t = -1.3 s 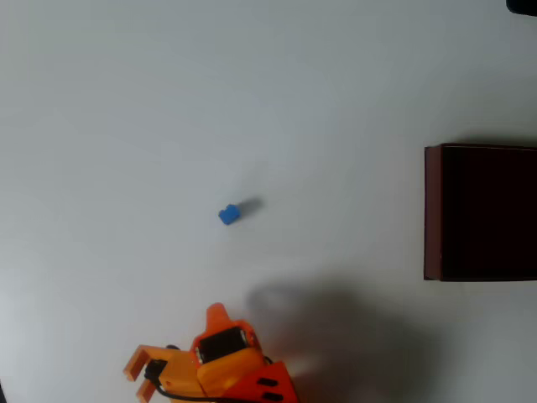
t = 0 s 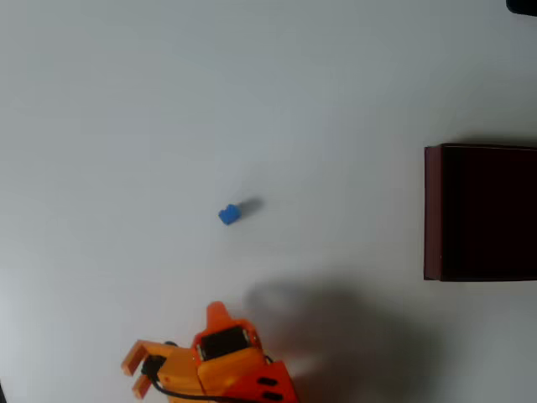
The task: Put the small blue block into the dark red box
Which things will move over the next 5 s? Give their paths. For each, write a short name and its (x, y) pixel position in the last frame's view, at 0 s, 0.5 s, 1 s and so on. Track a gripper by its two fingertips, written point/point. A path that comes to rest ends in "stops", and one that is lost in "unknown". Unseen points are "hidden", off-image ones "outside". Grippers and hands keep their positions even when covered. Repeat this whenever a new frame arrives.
gripper: (215, 309)/(215, 309) (206, 295)/(206, 295) (235, 271)/(264, 254) (199, 261)/(244, 282) (212, 231)/(248, 266) (192, 212)/(224, 249) (200, 200)/(231, 237) (207, 195)/(239, 232) (219, 200)/(239, 222) (223, 210)/(227, 215) (298, 200)/(304, 202)

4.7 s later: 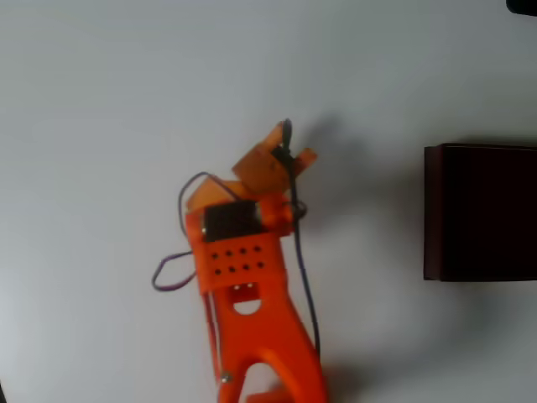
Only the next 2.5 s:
gripper: (230, 212)/(234, 216) (393, 192)/(400, 193) (478, 237)/(495, 232) (444, 256)/(457, 248) (270, 275)/(270, 275) (223, 309)/(223, 309)

